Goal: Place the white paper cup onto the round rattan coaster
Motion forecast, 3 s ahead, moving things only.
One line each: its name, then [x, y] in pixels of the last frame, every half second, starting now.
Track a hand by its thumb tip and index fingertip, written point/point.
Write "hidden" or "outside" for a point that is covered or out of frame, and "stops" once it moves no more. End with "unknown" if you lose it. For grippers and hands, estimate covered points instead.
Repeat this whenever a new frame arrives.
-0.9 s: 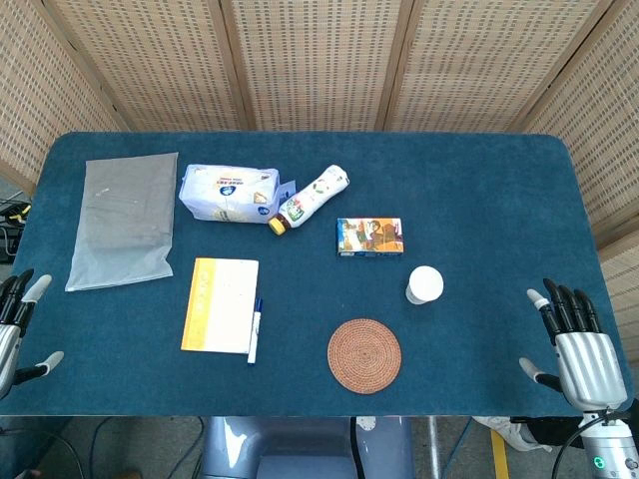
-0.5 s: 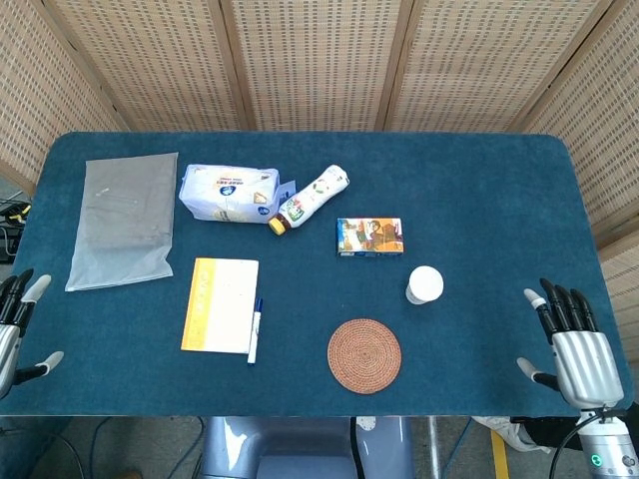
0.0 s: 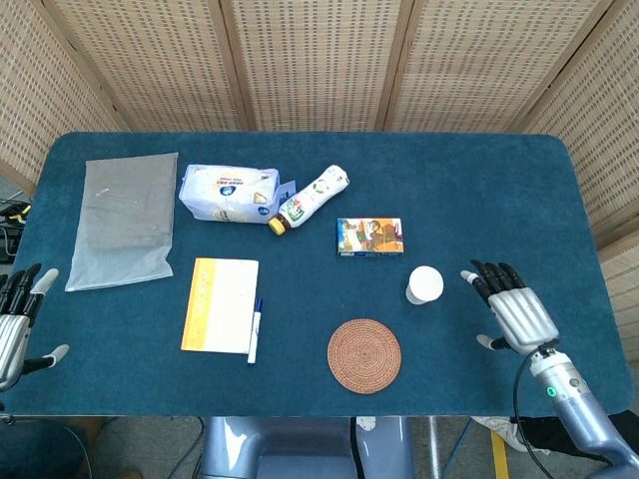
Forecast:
white paper cup: [424, 285] [424, 285] [419, 289] [399, 310] [377, 336] [367, 352] [369, 351]
right robot hand: [479, 338]/[463, 273] [446, 318]/[428, 261] [426, 313]/[408, 268] [403, 328]/[386, 291] [381, 350]/[362, 319] [374, 366]/[351, 334] [379, 368]/[345, 321]

